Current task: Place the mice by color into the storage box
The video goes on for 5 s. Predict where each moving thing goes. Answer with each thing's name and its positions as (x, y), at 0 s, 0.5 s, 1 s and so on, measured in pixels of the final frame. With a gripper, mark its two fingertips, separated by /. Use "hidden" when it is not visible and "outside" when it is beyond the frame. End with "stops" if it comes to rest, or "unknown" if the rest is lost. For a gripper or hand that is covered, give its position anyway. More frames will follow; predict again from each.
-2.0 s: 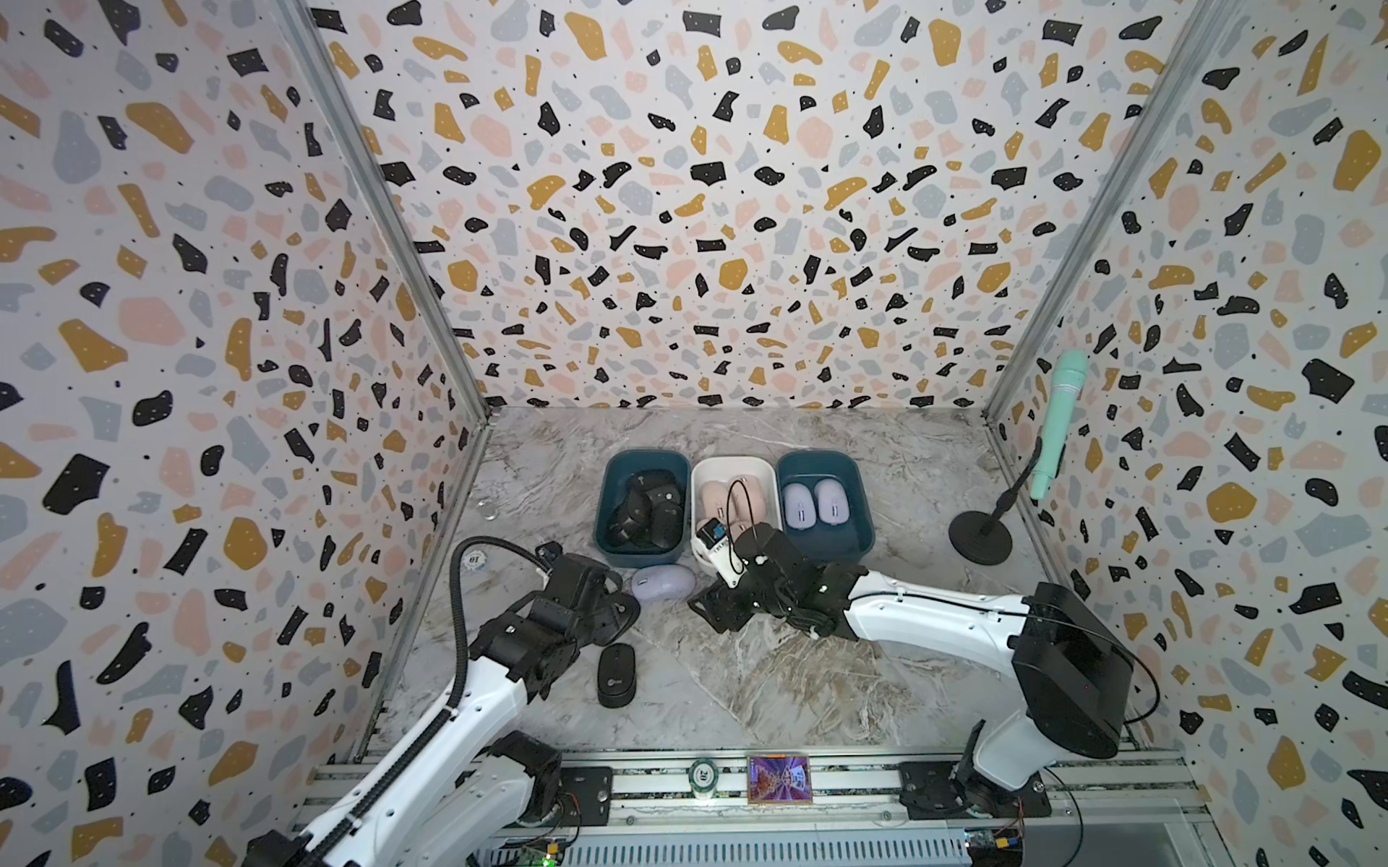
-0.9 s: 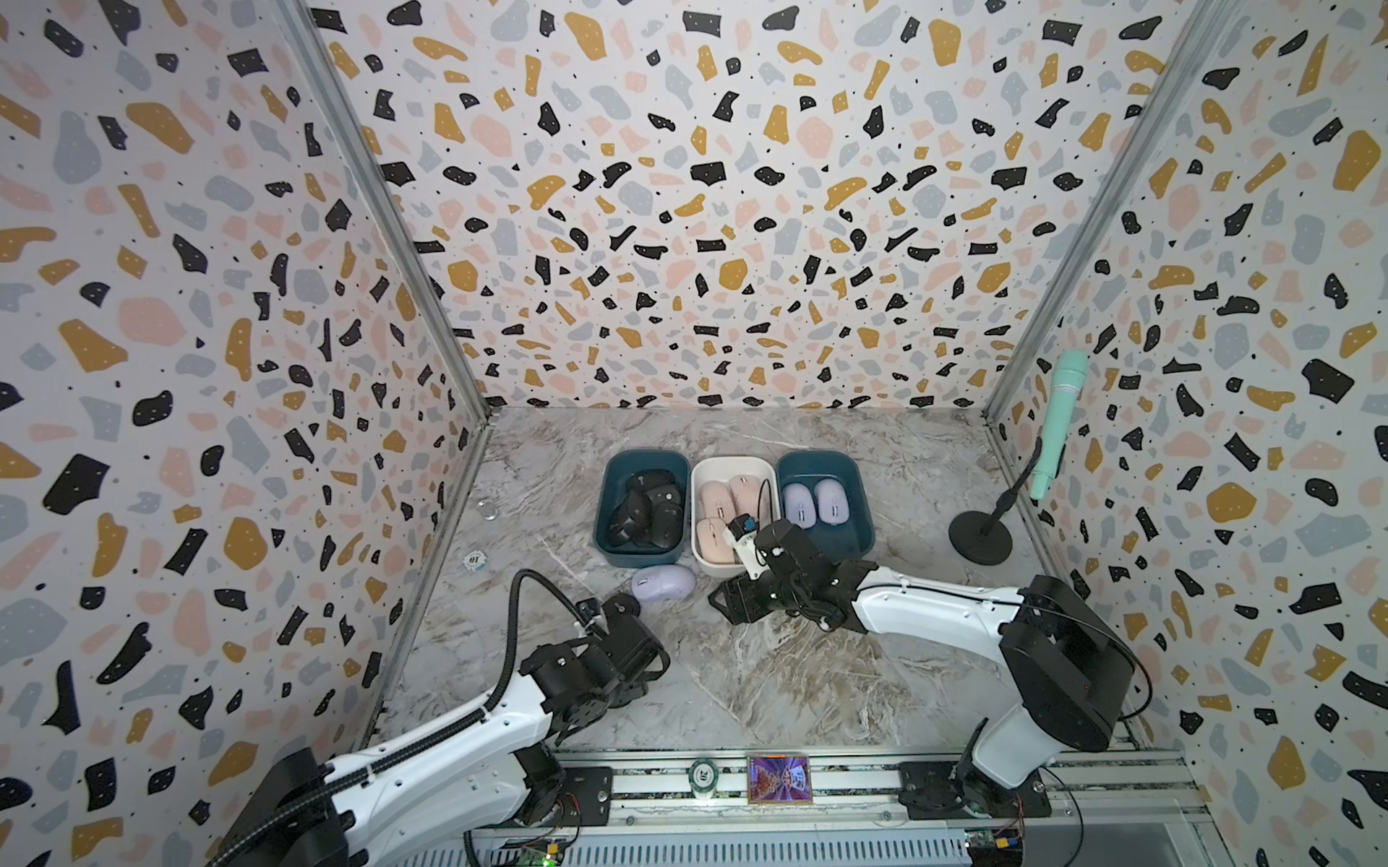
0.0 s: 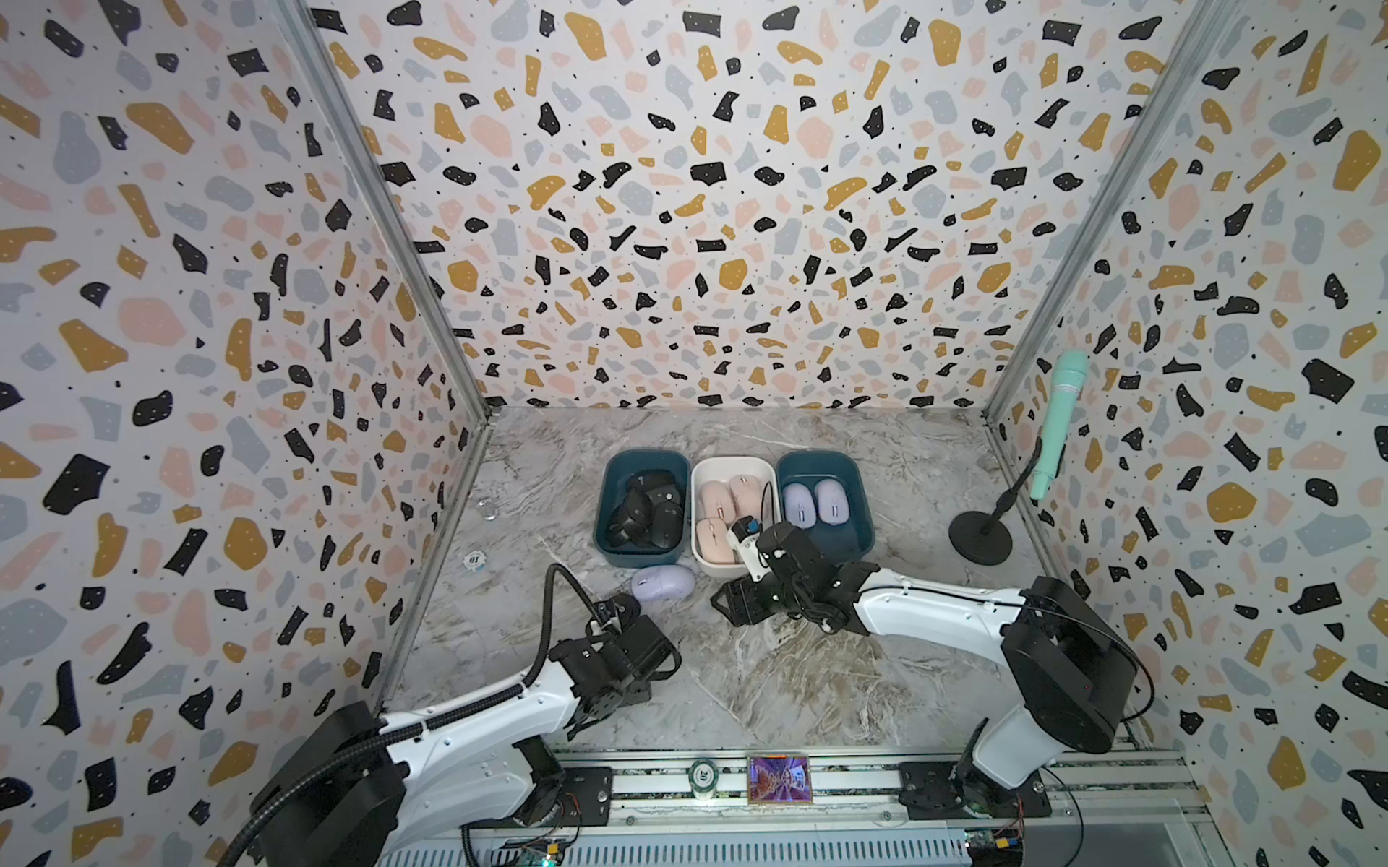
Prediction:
robot's left gripper: (600, 685)/(637, 677) (608, 678)/(642, 673) (618, 660)/(651, 654) (622, 647)/(655, 640) (616, 612)/(650, 602) (608, 560)/(643, 550) (605, 503)/(638, 494) (636, 483)/(665, 478) (646, 492)/(674, 489) (647, 488)/(676, 486) (646, 479)/(679, 477)
robot's right gripper: (711, 603)/(741, 589) (712, 603)/(742, 590) (715, 599)/(745, 586) (718, 597)/(748, 584) (723, 590)/(753, 579) (725, 586)/(754, 575) (727, 582)/(757, 573) (734, 576)/(764, 568) (743, 575)/(775, 569) stops

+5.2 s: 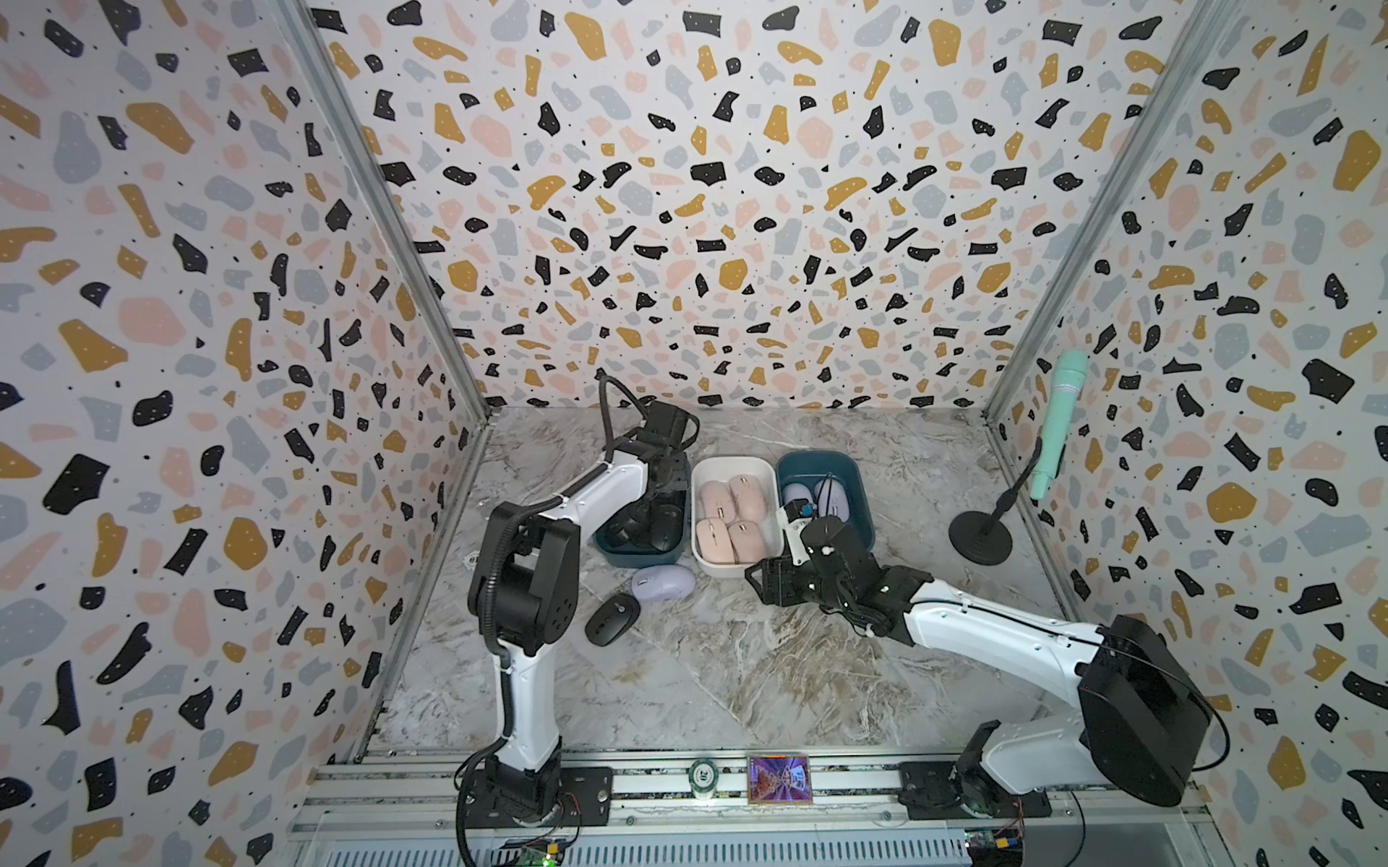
robot's left gripper: (644, 475)/(677, 473) (619, 459)/(656, 454) (579, 499)/(620, 491) (555, 573)/(596, 562) (565, 610)/(600, 599) (556, 620)/(587, 609) (565, 627)/(596, 615) (579, 635)/(611, 621) (597, 627)/(631, 616) (601, 629)/(637, 624) (611, 626)/(646, 623)

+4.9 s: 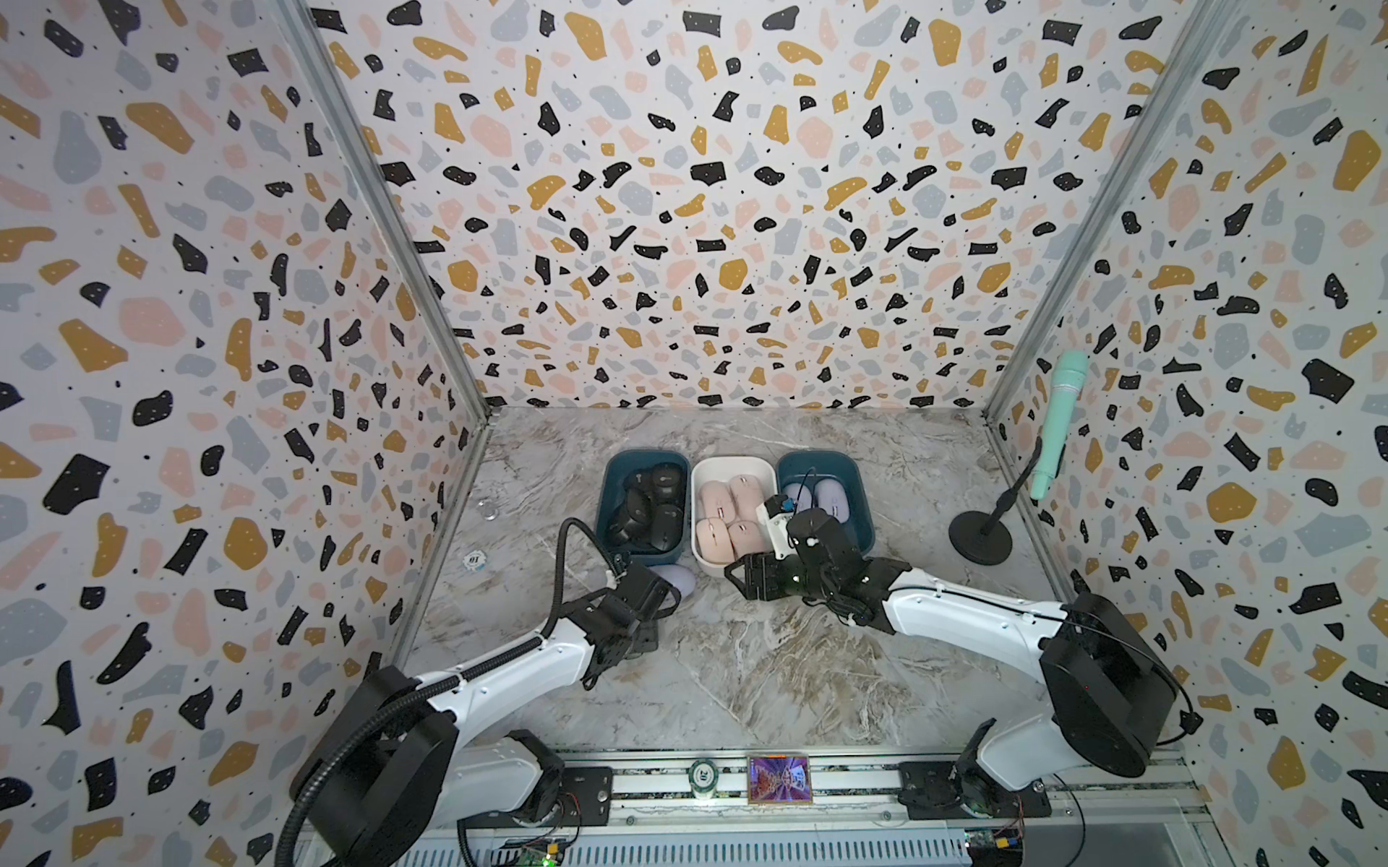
robot's left gripper: (609, 626)/(645, 624) (612, 626)/(648, 625) (610, 633)/(647, 631) (613, 635)/(647, 632) (613, 621)/(647, 617) (612, 542)/(647, 538) (619, 467)/(650, 464) (632, 469)/(661, 467) (633, 477)/(661, 474) (630, 482)/(662, 479) (623, 461)/(657, 456)

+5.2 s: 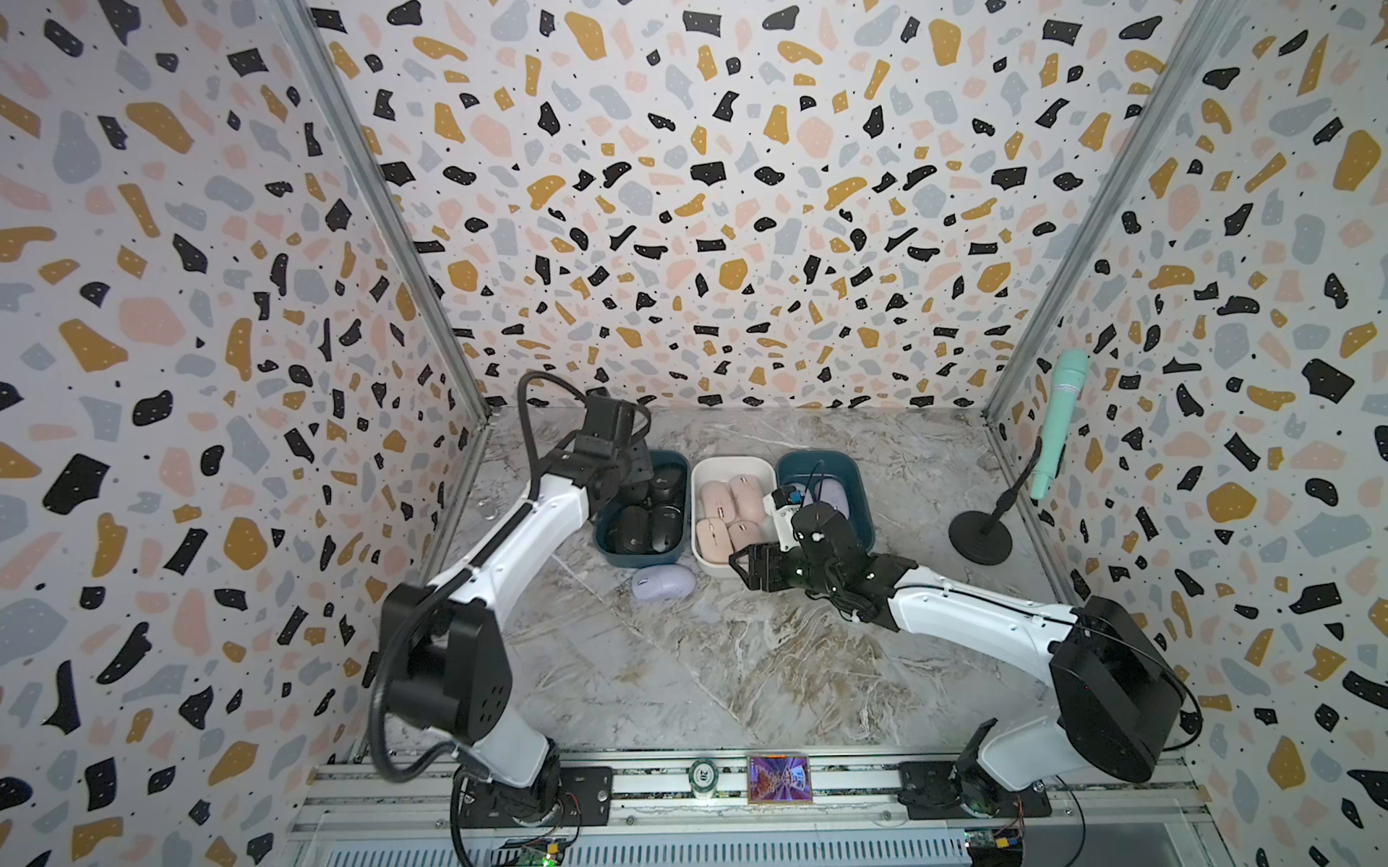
robot's left gripper: (609, 462)/(642, 455) (573, 588)/(606, 577) (580, 608)/(611, 596) (587, 603)/(617, 591) stops
robot's right gripper: (729, 562)/(760, 557) (697, 598)/(724, 585) (676, 589)/(696, 579) (665, 576)/(682, 569) (660, 573)/(677, 567) (657, 574)/(674, 568) (658, 587)/(674, 581) (661, 605)/(686, 590) (653, 626)/(675, 590) (646, 629)/(665, 593) (649, 635)/(667, 603)

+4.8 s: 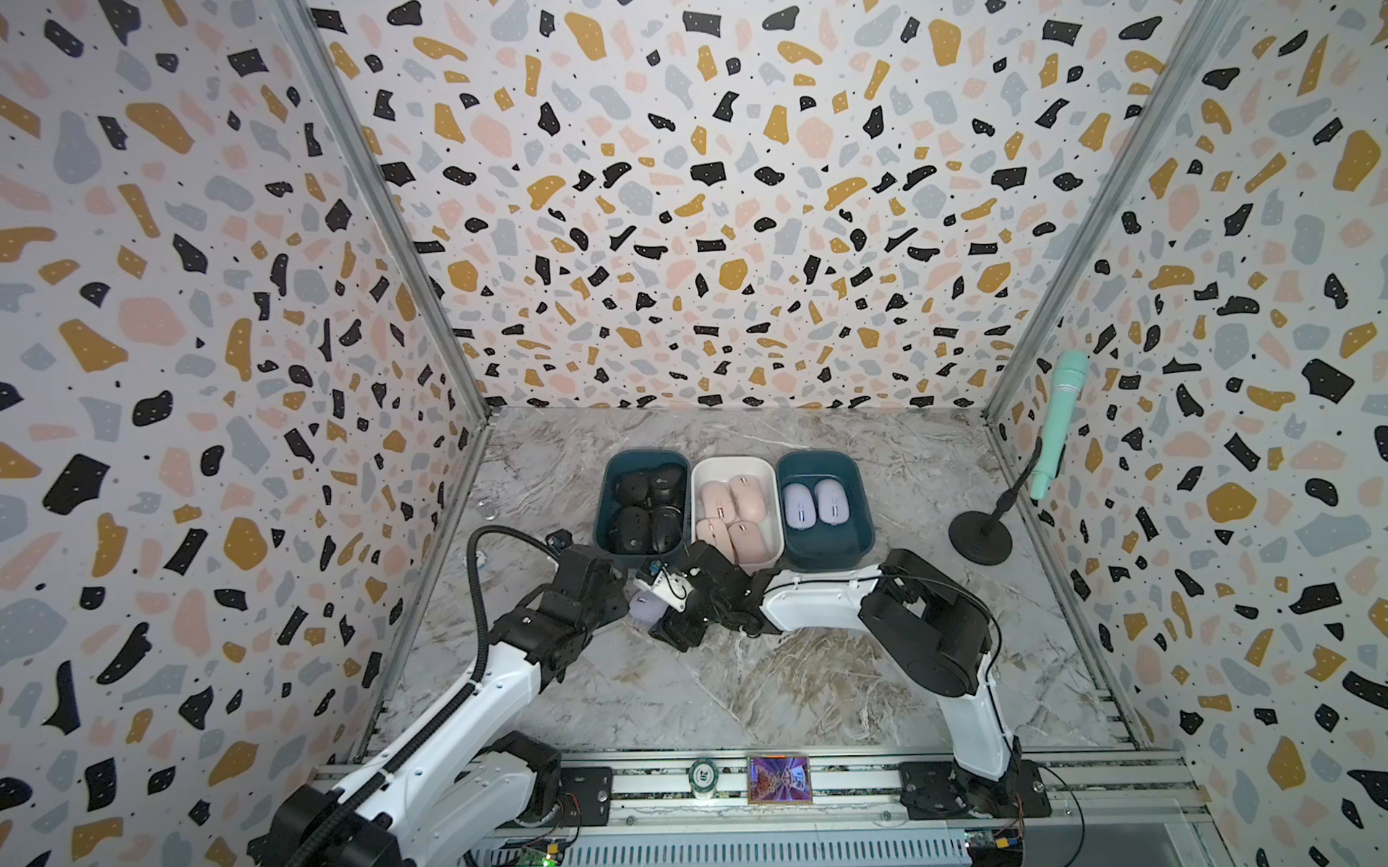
lavender mouse: (653, 609) (652, 609) (654, 609) (669, 613) (695, 603) (745, 569) (811, 525) (831, 522) (824, 529) stops
robot's left gripper: (587, 599)/(617, 586) (587, 597)/(617, 584) (586, 596)/(616, 583) (582, 593)/(613, 580) (581, 571)/(613, 560) (579, 573)/(611, 562) (587, 561)/(619, 550) (589, 559)/(621, 548) (589, 559)/(621, 548) (590, 557)/(623, 546) (582, 545)/(616, 534)
robot's right gripper: (650, 636)/(667, 603) (644, 632)/(664, 599) (646, 624)/(665, 599) (662, 636)/(682, 611) (682, 627)/(703, 603) (731, 564)/(755, 547) (783, 519)/(809, 511) (814, 513)/(841, 513) (810, 508)/(837, 508) (807, 505)/(840, 506) (817, 476)/(851, 477)

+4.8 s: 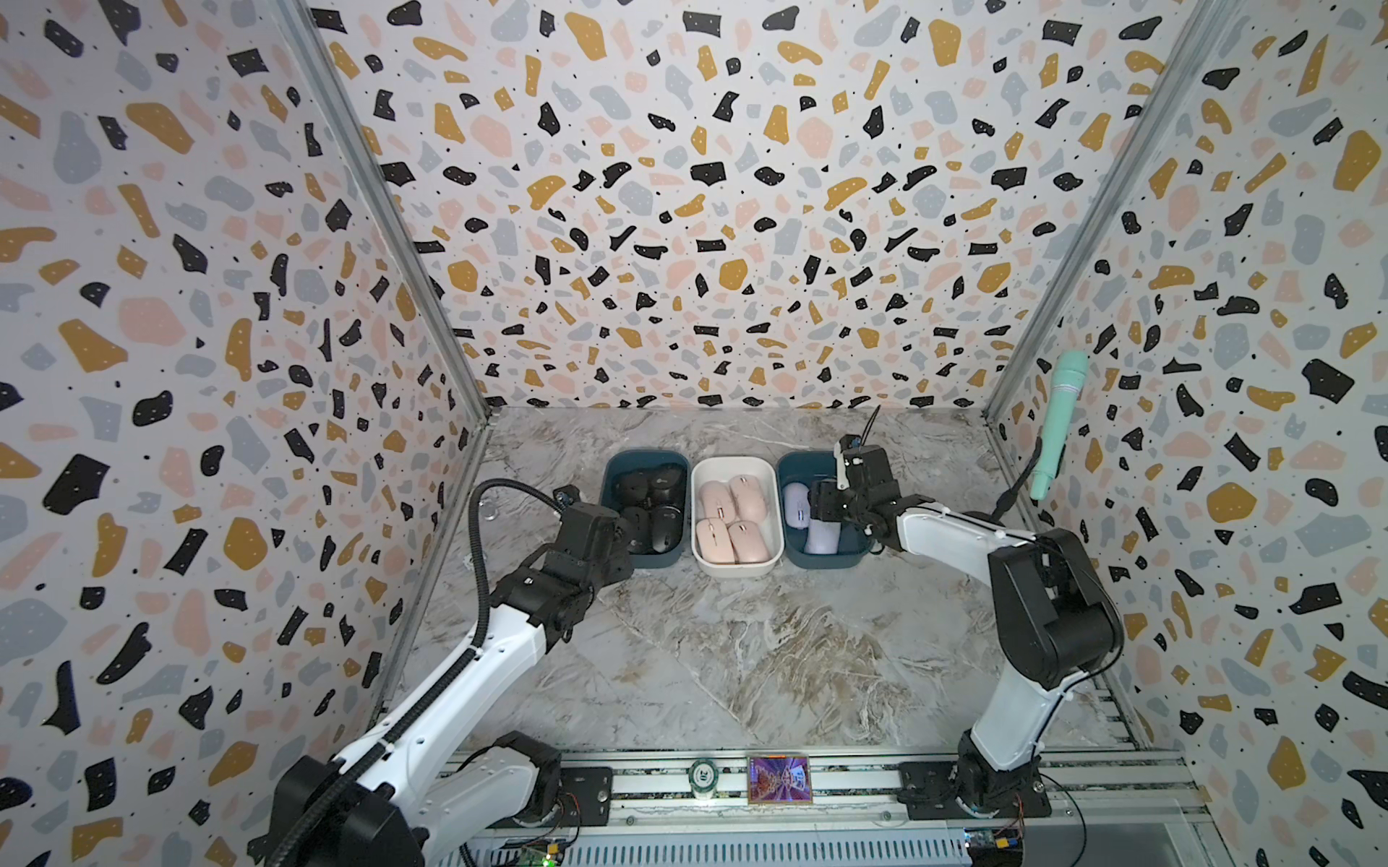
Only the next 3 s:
robot's left gripper: (587, 555)/(620, 544) (570, 528)/(613, 514) (526, 516)/(586, 490) (490, 547)/(551, 521) (500, 566)/(558, 544) stops
robot's right gripper: (810, 495)/(843, 496) (833, 487)/(868, 488) (869, 492)/(921, 493) (918, 526)/(975, 537) (926, 533)/(983, 545) (903, 533)/(958, 534) (898, 531)/(951, 530)

